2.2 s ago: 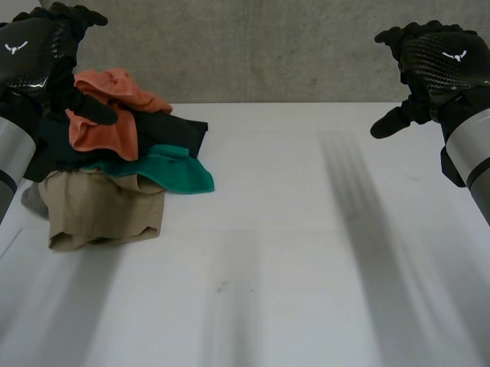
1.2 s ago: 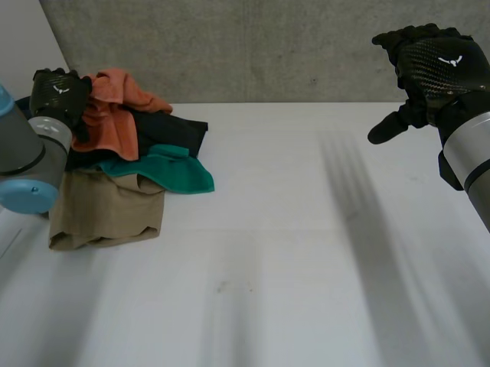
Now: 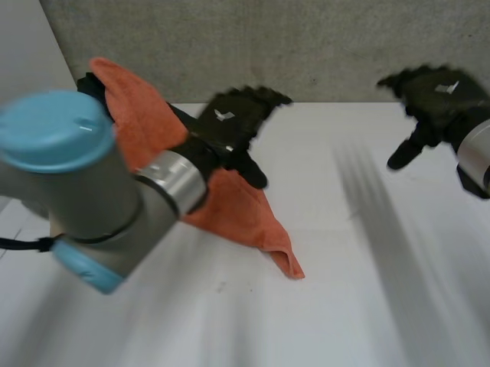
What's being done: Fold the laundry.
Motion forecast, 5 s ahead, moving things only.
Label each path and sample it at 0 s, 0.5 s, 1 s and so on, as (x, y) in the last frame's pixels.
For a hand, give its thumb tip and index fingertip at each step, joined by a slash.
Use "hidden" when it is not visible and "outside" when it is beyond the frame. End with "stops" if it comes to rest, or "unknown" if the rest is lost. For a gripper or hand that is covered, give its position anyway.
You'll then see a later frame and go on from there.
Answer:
orange towel: (187, 174) (187, 174) (204, 158) (237, 141) (285, 138) (305, 180) (295, 135) (285, 121) (268, 188) stops
left robot hand: (263, 184)/(290, 101) (104, 219)/(114, 149) (123, 225)/(130, 159) (171, 219)/(170, 170) (206, 189)/(202, 162) (158, 167)/(158, 149) (123, 66)/(128, 57) (130, 86)/(144, 60) (145, 221)/(168, 161) (137, 210)/(157, 167) (128, 199)/(145, 173)
right robot hand: (391, 164)/(378, 84) (276, 270)/(269, 210) (280, 174)/(272, 154) (279, 50)/(266, 31) (291, 24)/(268, 8) (415, 150)/(404, 134) outside outside (416, 217)/(407, 199) (421, 215)/(412, 197) (426, 214)/(417, 196)

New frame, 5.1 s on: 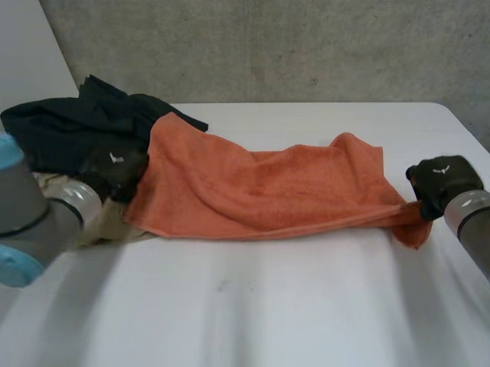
orange towel: (268, 186) (290, 188) (295, 190) (295, 185) (310, 190) (325, 163) (322, 60) (322, 219) (322, 222) (325, 219) (318, 222)
left robot hand: (126, 197)/(142, 174) (156, 232)/(178, 192) (168, 230)/(183, 195) (160, 207)/(170, 188) (153, 171)/(162, 155) (145, 119)/(154, 101) (142, 74)/(150, 57) (140, 283)/(167, 261) (169, 215)/(185, 195) (185, 195)/(205, 156) (180, 202)/(203, 152)
right robot hand: (426, 213)/(418, 196) (450, 196)/(442, 178) (449, 201)/(441, 184) (449, 204)/(442, 187) outside outside outside outside (469, 181)/(459, 162) (478, 198)/(462, 150) (404, 209)/(390, 166)

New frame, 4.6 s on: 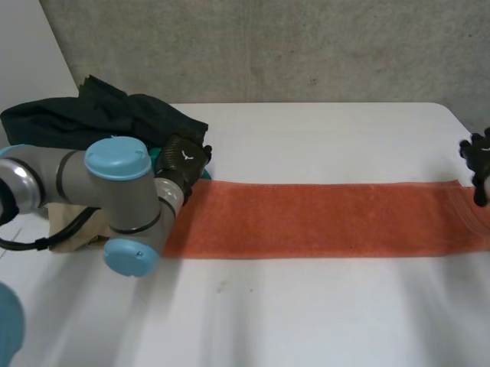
orange towel: (325, 219) (317, 223) (308, 227) (302, 230) (299, 233) (286, 236) (278, 237) (279, 237) (279, 237) (284, 229) (301, 209)
left robot hand: (186, 197)/(208, 153) (178, 204)/(202, 151) (170, 210)/(195, 150) (174, 212)/(200, 145) (195, 205)/(222, 135) (199, 197)/(224, 122) (229, 235)/(242, 167) (269, 239)/(302, 169) (291, 223)/(353, 147) (296, 234)/(362, 159) (295, 222)/(362, 143)
right robot hand: (480, 202)/(463, 147) (385, 211)/(372, 171) (290, 220)/(280, 196) (264, 220)/(254, 201) (339, 208)/(325, 179) (316, 228)/(290, 172) (299, 257)/(275, 193) (326, 268)/(315, 207) (328, 274)/(322, 212) (316, 251)/(313, 205) (372, 186)/(375, 162)

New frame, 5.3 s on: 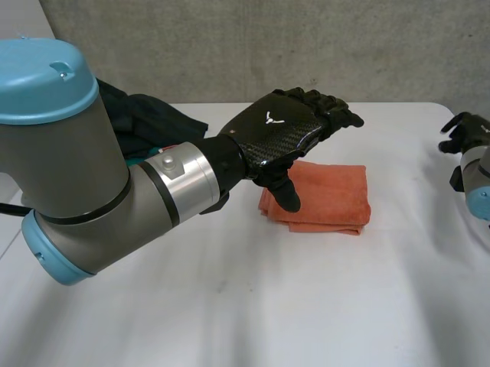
orange towel: (315, 196) (315, 196) (348, 174) (380, 153) (454, 142) (461, 152) stops
dark shorts: (101, 128) (101, 128) (101, 128) (101, 128) (101, 128) (101, 128) (103, 120) (106, 109) (329, 191) (337, 245) (331, 264)
left robot hand: (293, 207)/(361, 123) (290, 220)/(355, 140) (288, 222)/(352, 142) (285, 224)/(349, 143) (290, 219)/(354, 138) (295, 206)/(362, 117) (200, 155)/(242, 91) (80, 96)/(92, 65) (318, 164)/(337, 122) (201, 162)/(227, 88) (142, 202)/(165, 168)
right robot hand: (442, 147)/(443, 131) (377, 203)/(359, 154) (394, 172)/(387, 136) (411, 140)/(414, 118) outside outside outside (376, 222)/(337, 158) (426, 155)/(420, 64) (387, 216)/(342, 160) (366, 243)/(331, 201)

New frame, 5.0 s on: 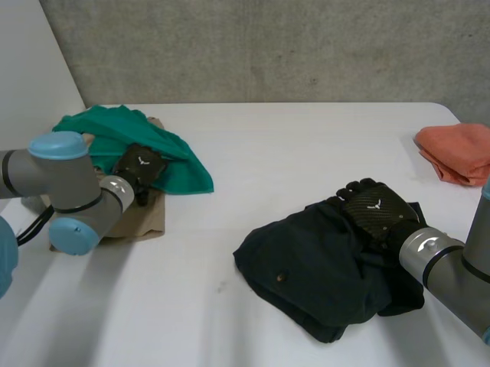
dark shorts: (331, 264) (331, 264) (334, 264) (303, 217) (263, 157) (279, 206) (300, 254) (297, 251) (299, 252) (308, 194) (291, 119)
green towel: (137, 150) (86, 130) (102, 141) (106, 144) stops
khaki shorts: (103, 190) (70, 188) (74, 189) stops
left robot hand: (142, 202)/(165, 168) (70, 157)/(77, 131) (92, 150)/(104, 92) (123, 112)/(136, 63) (157, 66)/(169, 37) (290, 143)/(332, 85) (254, 182)/(286, 102) (166, 189)/(182, 124) (196, 206)/(215, 153) (200, 122)/(216, 86) (176, 61)/(189, 40)
right robot hand: (366, 243)/(331, 201) (366, 243)/(331, 201) (381, 219)/(342, 155) (403, 212)/(365, 141) (426, 209)/(390, 135) (450, 198)/(422, 122) (377, 192)/(343, 122) (294, 173)/(271, 138) (287, 171)/(271, 154) (329, 104)/(312, 83) (353, 57)/(337, 31)

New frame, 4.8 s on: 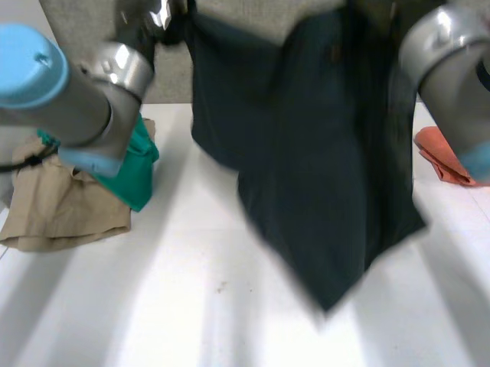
dark shorts: (314, 134) (256, 98) (269, 208) (269, 224) (268, 240) (268, 256) (274, 261) (276, 251) (267, 204) (257, 150) (249, 106)
left robot hand: (180, 37)/(191, 15) (170, 98)/(186, 76) (167, 289)/(190, 256) (168, 305)/(194, 263) (170, 322)/(198, 270) (171, 338)/(202, 277) (179, 356)/(202, 317) (168, 332)/(190, 294) (160, 259)/(179, 226) (154, 177)/(168, 149) (149, 111)/(159, 88)
right robot hand: (364, 31)/(348, 8) (337, 96)/(320, 65) (351, 254)/(326, 226) (360, 269)/(334, 236) (370, 284)/(341, 246) (379, 300)/(348, 256) (398, 310)/(366, 259) (402, 290)/(371, 251) (383, 229)/(356, 194) (360, 159)/(338, 127) (341, 103)/(323, 73)

